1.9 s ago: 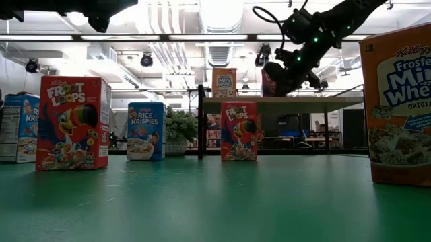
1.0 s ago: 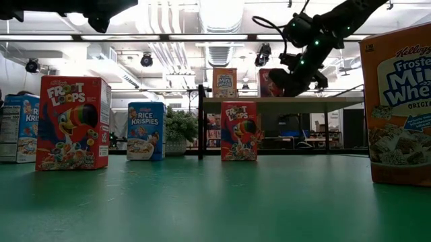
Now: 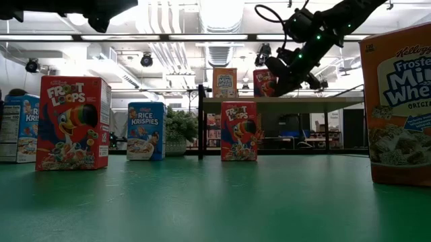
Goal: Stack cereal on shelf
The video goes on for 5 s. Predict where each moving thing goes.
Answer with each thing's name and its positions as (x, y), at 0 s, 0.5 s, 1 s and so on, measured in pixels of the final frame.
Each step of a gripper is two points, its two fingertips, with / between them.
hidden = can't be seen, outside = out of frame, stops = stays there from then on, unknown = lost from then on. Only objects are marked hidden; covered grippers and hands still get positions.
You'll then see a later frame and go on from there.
robot's left gripper: (138, 4)/(137, 2) (138, 4)/(137, 2) (138, 3)/(137, 1) (140, 7)/(140, 5) (157, 23)/(156, 20) (186, 19)/(186, 17) (157, 57)/(157, 55) (151, 91)/(148, 90) (152, 103)/(148, 101) (151, 108)/(147, 107) (150, 112)/(148, 111)
robot's right gripper: (274, 97)/(274, 97) (276, 95)/(276, 95) (267, 93)/(267, 93) (255, 38)/(255, 38) (276, 12)/(276, 12) (290, 4)/(290, 4) (294, 3)/(294, 3) stops

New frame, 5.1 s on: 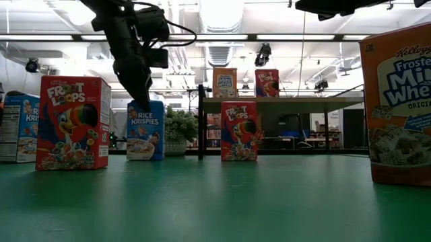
blue Rice Krispies box: (145, 130) (168, 91) (234, 15) (257, 42) (267, 59) (261, 71) (258, 76) (261, 76) stops
robot's left gripper: (149, 112)/(148, 111) (168, 70)/(167, 66) (219, 5)/(221, 1) (244, 33)/(247, 30) (253, 43)/(257, 41) (257, 56)/(262, 54) (260, 51)/(266, 49) (259, 56)/(267, 52) (231, 6)/outside outside (160, 3)/outside
robot's right gripper: (295, 4)/(295, 4) (297, 6)/(297, 6) (297, 6)/(297, 6) (300, 7)/(300, 7) (301, 8)/(301, 8) (301, 8)/(301, 8) (301, 8)/(301, 8) (301, 9)/(301, 9) (300, 5)/(300, 5) (294, 19)/(294, 19) (286, 27)/(286, 27)

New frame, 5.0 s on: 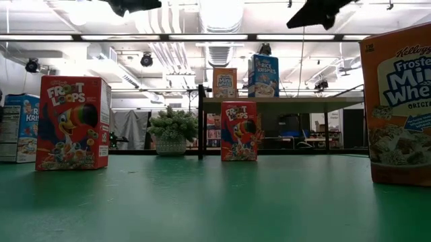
blue Rice Krispies box: (263, 77) (263, 77) (263, 77) (263, 77) (264, 76) (270, 75) (283, 72) (298, 75) (298, 81) stops
robot's right gripper: (286, 27)/(286, 27) (271, 35)/(271, 35) (261, 48)/(261, 49) (263, 53)/(262, 60) (265, 62)/(263, 69) (266, 63)/(265, 67) (281, 56)/(281, 60) (296, 61)/(296, 64) (297, 70)/(297, 72) (296, 75)/(297, 77) (297, 76)/(298, 78)

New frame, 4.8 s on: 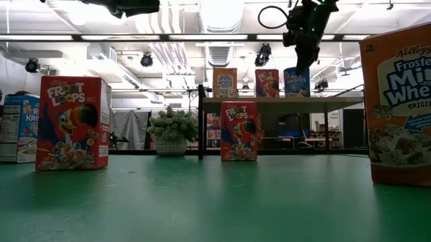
robot's left gripper: (158, 8)/(158, 4) (158, 9)/(158, 4) (157, 14)/(157, 10) (157, 20)/(156, 16) stops
robot's right gripper: (297, 75)/(298, 77) (297, 76)/(299, 78) (291, 58)/(296, 62) (285, 51)/(286, 53) (297, 76)/(297, 76) (304, 82)/(304, 82) (307, 81)/(307, 81) (299, 80)/(299, 80) (288, 66)/(288, 66) (295, 91)/(295, 91) (294, 90)/(294, 90)

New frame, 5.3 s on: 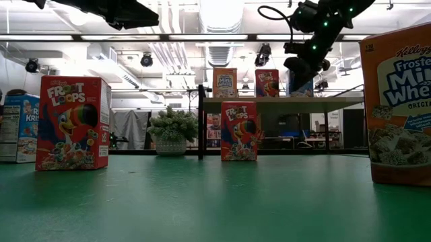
robot's left gripper: (157, 22)/(157, 18) (158, 22)/(157, 18) (157, 22)/(157, 18) (157, 23)/(157, 18) (157, 23)/(157, 17) (158, 26)/(157, 19) (173, 40)/(173, 30) (180, 40)/(178, 31) (127, 76)/(120, 61) (95, 70)/(82, 51) (91, 88)/(73, 73)
robot's right gripper: (294, 90)/(294, 90) (293, 89)/(293, 89) (292, 90)/(292, 90) (300, 90)/(300, 90) (305, 91)/(305, 91) (305, 89)/(305, 89) (277, 67)/(277, 67) (267, 64)/(267, 64) stops

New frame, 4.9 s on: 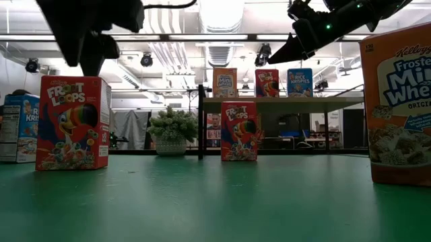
red Froot Loops box: (73, 123) (73, 123) (74, 122) (77, 118) (170, 39) (227, 27) (243, 48) (255, 61) (248, 69) (242, 77) (241, 75)
robot's left gripper: (91, 85)/(74, 69) (88, 96)/(71, 83) (88, 94)/(78, 86) (90, 90)/(81, 82) (172, 10)/(166, 1) (216, 12)/(218, 8) (234, 36)/(237, 34) (241, 45)/(244, 43) (244, 53)/(248, 51) (245, 58)/(250, 57) (241, 50)/(245, 48)
robot's right gripper: (268, 62)/(268, 62) (268, 62)/(268, 62) (268, 62)/(268, 62) (268, 62)/(268, 62) (275, 57)/(275, 57) (291, 37)/(291, 37) (301, 32)/(301, 32) stops

